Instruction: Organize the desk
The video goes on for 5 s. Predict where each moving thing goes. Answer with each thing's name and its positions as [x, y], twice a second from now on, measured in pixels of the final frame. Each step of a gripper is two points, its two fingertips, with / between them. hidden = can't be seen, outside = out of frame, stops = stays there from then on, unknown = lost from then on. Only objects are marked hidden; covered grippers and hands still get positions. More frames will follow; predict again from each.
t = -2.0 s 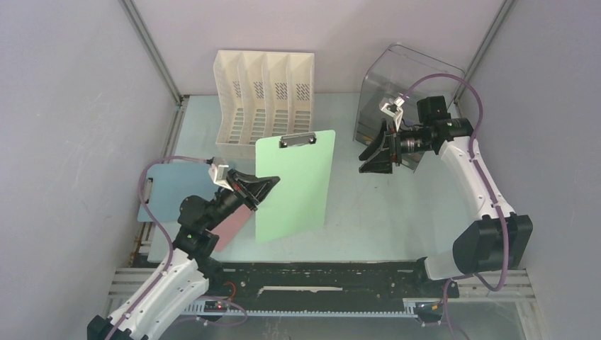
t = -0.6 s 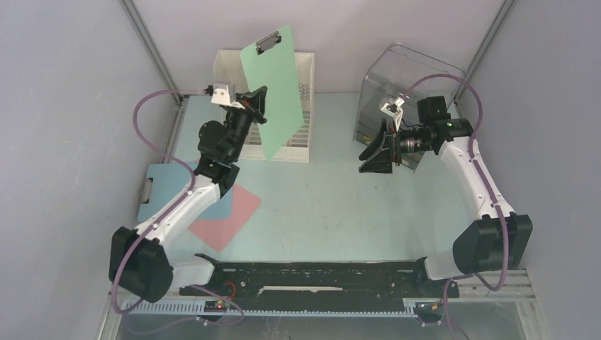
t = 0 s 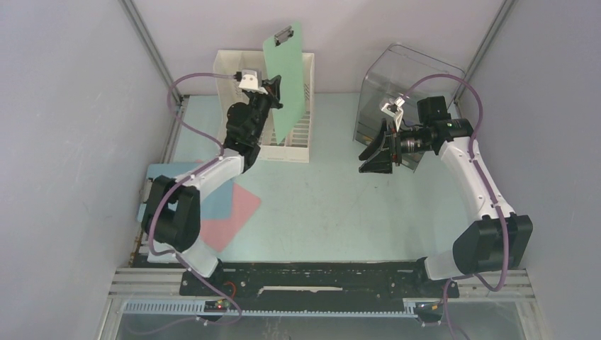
green clipboard: [285, 82] [293, 84] [294, 92] [293, 92] [291, 93] [288, 94] [287, 93] [291, 84] [294, 88] [290, 94] [289, 95]
robot's left gripper: [279, 75]/[279, 75] [286, 76]/[286, 76] [275, 84]/[295, 86] [274, 76]/[292, 75] [284, 77]/[287, 77] [282, 80]/[282, 80] [282, 78]/[282, 78] [287, 70]/[287, 70] [291, 78]/[291, 78] [276, 90]/[296, 92] [254, 93]/[282, 93]

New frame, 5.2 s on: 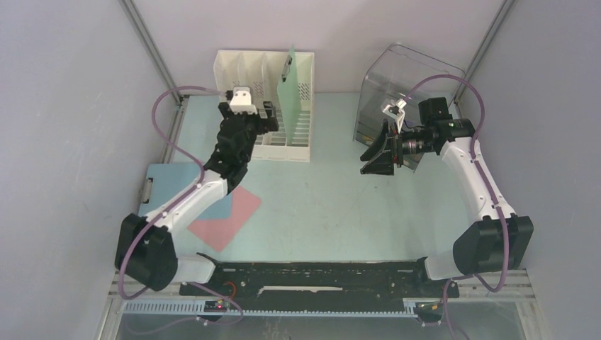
robot's left gripper: [246, 107]/[274, 107] [231, 143]/[259, 141] [228, 166]/[254, 162] [229, 167]/[247, 166] [221, 172]/[239, 176] [223, 176]/[237, 179] [223, 174]/[247, 173] [192, 191]/[213, 175] [162, 200]/[180, 179] [152, 195]/[162, 188] [149, 220]/[161, 211]
robot's right gripper: [361, 170]/[361, 158] [361, 170]/[361, 158] [362, 170]/[361, 158] [361, 170]/[361, 158] [362, 171]/[362, 159] [363, 171]/[363, 159] [344, 184]/[343, 173] [336, 190]/[334, 180] [338, 191]/[335, 182] [347, 182]/[342, 173] [349, 181]/[344, 173]

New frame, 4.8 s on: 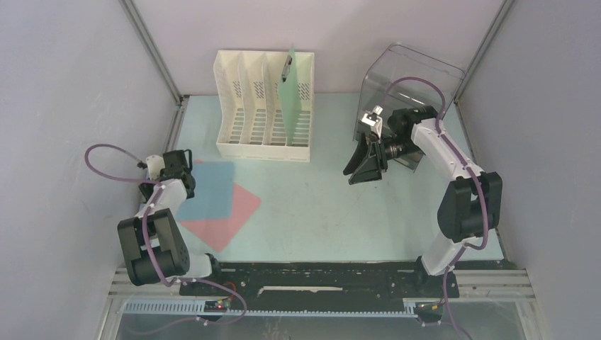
blue clipboard: [188, 192] [188, 192] [188, 192] [188, 192] [188, 191] [190, 190] [196, 185] [195, 182] [201, 184] [206, 183] [214, 181]
robot's left gripper: [150, 211]/[163, 203] [148, 237]/[157, 223] [154, 242]/[159, 220] [148, 229]/[150, 210] [149, 227]/[150, 209] [151, 215]/[151, 210] [155, 201]/[155, 201] [146, 191]/[146, 191] [160, 189]/[160, 189] [166, 173]/[166, 173] [178, 159]/[178, 159]

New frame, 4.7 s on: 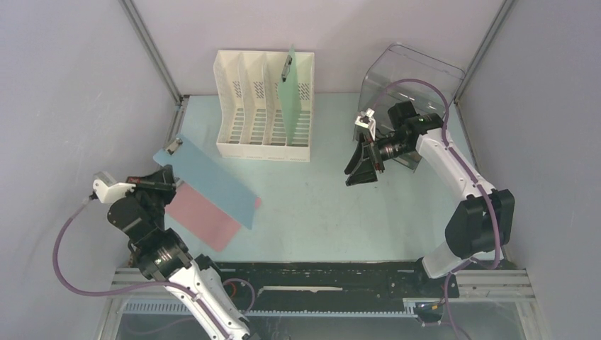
blue clipboard: [207, 182] [221, 180] [237, 180] [245, 177] [242, 156] [249, 156] [261, 166] [277, 174] [281, 178] [286, 174] [297, 174]
robot's left gripper: [168, 165]/[168, 165] [187, 155]/[187, 155] [202, 146]/[202, 146] [223, 140]/[223, 140] [214, 109]/[214, 109] [228, 112]/[228, 112] [242, 121]/[242, 121] [269, 132]/[269, 132] [279, 138]/[279, 138] [280, 140]/[280, 140] [259, 142]/[278, 158]
robot's right gripper: [346, 182]/[345, 172] [346, 182]/[345, 172] [345, 183]/[344, 173] [344, 184]/[342, 175] [344, 184]/[342, 175] [341, 180]/[339, 164] [335, 166]/[329, 144] [329, 148]/[323, 124] [325, 154]/[319, 133] [327, 156]/[327, 156] [343, 159]/[343, 159]

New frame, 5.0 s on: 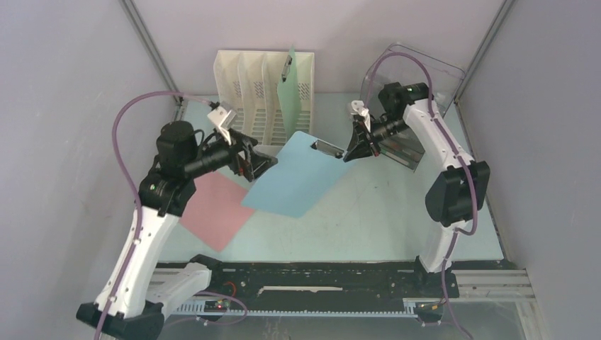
blue clipboard: [298, 175] [301, 179] [303, 182] [284, 185] [271, 172] [257, 137] [242, 99] [251, 82] [262, 76] [266, 85] [266, 88]
robot's left gripper: [258, 142]/[277, 159] [273, 162]/[282, 187] [288, 186]/[288, 186] [278, 182]/[278, 182] [260, 175]/[260, 175] [234, 134]/[234, 134] [235, 106]/[235, 106] [248, 91]/[248, 91] [259, 82]/[259, 82] [262, 88]/[262, 88] [253, 88]/[268, 87]
robot's right gripper: [344, 159]/[344, 159] [348, 163]/[348, 163] [347, 165]/[347, 165] [354, 176]/[348, 152] [364, 187]/[362, 164] stops

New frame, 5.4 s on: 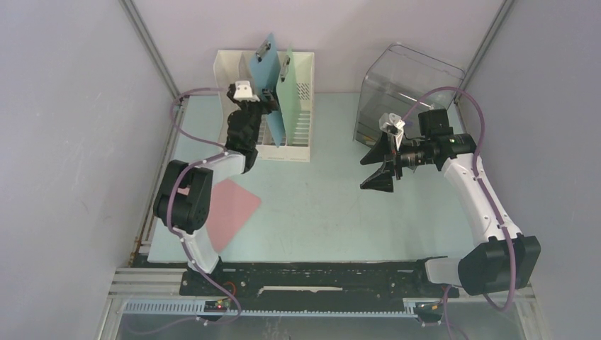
robot's left gripper: [252, 86]/[274, 85] [256, 72]/[276, 69] [266, 75]/[266, 75] [262, 79]/[262, 79] [264, 83]/[264, 83] [255, 87]/[278, 88] [240, 100]/[266, 96] [232, 142]/[256, 136] [211, 170]/[235, 158] [180, 176]/[197, 157] [175, 197]/[176, 188]

